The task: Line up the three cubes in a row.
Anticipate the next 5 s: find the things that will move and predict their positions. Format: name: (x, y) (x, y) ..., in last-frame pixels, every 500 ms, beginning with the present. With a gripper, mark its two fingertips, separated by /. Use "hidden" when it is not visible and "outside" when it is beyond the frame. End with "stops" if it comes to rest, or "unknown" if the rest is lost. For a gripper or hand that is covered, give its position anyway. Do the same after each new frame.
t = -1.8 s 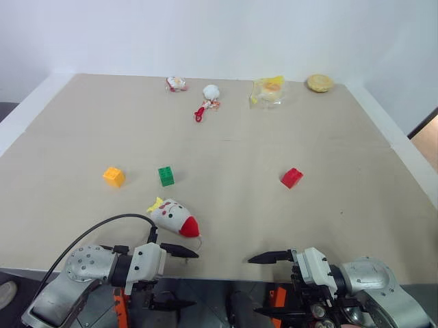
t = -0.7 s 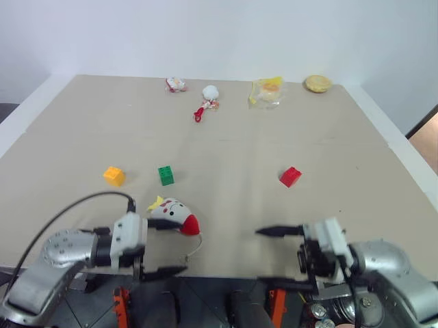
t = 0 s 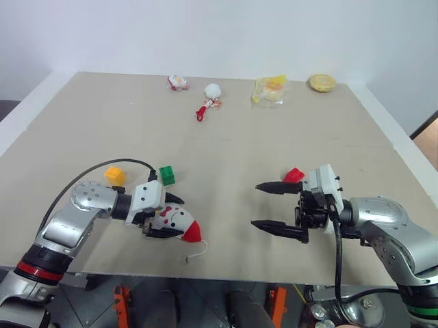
white plush toy with red hat: (176, 221) (167, 191) (97, 151) (38, 158) (26, 177) stops
red cube: (292, 178) (292, 178) hidden hidden hidden (292, 178) (292, 178) (293, 177) (289, 175) (272, 182) (262, 197)
left gripper: (185, 203)/(184, 232) (175, 181)/(177, 192) (100, 145)/(106, 147) (38, 152)/(48, 152) (45, 149)/(67, 155) (97, 103)/(127, 115) (169, 126)/(194, 147) (210, 159)/(227, 184) (214, 167)/(229, 195) (208, 183)/(218, 214) (204, 189)/(210, 222)
right gripper: (255, 187)/(250, 222) (248, 168)/(241, 203) (235, 148)/(225, 180) (225, 143)/(214, 174) (237, 144)/(224, 173) (274, 143)/(256, 164) (294, 156)/(276, 171) (296, 168)/(281, 179) (290, 168)/(277, 178) (270, 174)/(262, 189) (257, 188)/(254, 206)

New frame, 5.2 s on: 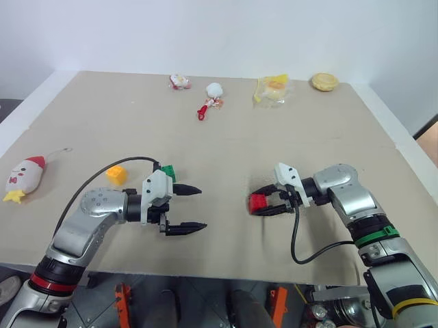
green cube: (166, 176) (166, 176) (166, 176) (168, 175) (178, 174) (187, 172) (208, 188) (227, 206) (223, 204) (217, 201) (218, 203)
left gripper: (202, 191)/(207, 225) (181, 170)/(197, 193) (142, 165)/(178, 167) (152, 168)/(185, 170) (166, 168)/(192, 172) (179, 167)/(199, 174) (205, 183)/(215, 195) (227, 200)/(232, 216) (223, 198)/(228, 213) (214, 186)/(220, 202) (203, 165)/(214, 184)
right gripper: (252, 193)/(251, 213) (245, 173)/(246, 202) (239, 142)/(232, 171) (238, 142)/(230, 171) (243, 149)/(237, 180) (248, 156)/(243, 188) (257, 171)/(254, 205) (274, 177)/(268, 211) (274, 176)/(268, 209) (273, 174)/(267, 207) (271, 170)/(265, 204)

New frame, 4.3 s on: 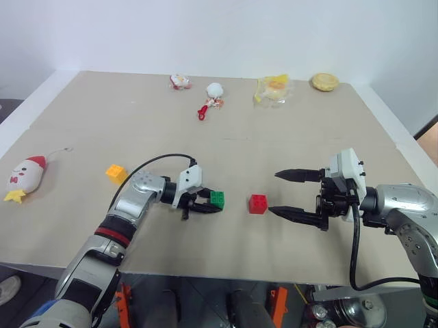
yellow cube: (116, 176) hidden hidden hidden hidden (116, 176) (146, 179) (177, 194) (180, 200) (180, 204) (179, 206)
left gripper: (218, 195)/(222, 210) (207, 174)/(216, 191) (196, 153)/(210, 173) (169, 134)/(191, 152) (138, 153)/(161, 167) (114, 168)/(140, 178) (149, 172)/(163, 182) (187, 190)/(190, 202) (191, 197)/(191, 210) (193, 198)/(191, 217) (179, 165)/(185, 181)
right gripper: (274, 175)/(268, 208) (272, 172)/(265, 205) (270, 168)/(263, 203) (262, 155)/(255, 191) (247, 151)/(239, 186) (234, 148)/(227, 182) (244, 159)/(239, 193) (256, 167)/(251, 199) (262, 167)/(254, 199) (264, 165)/(256, 199) (275, 153)/(261, 178)

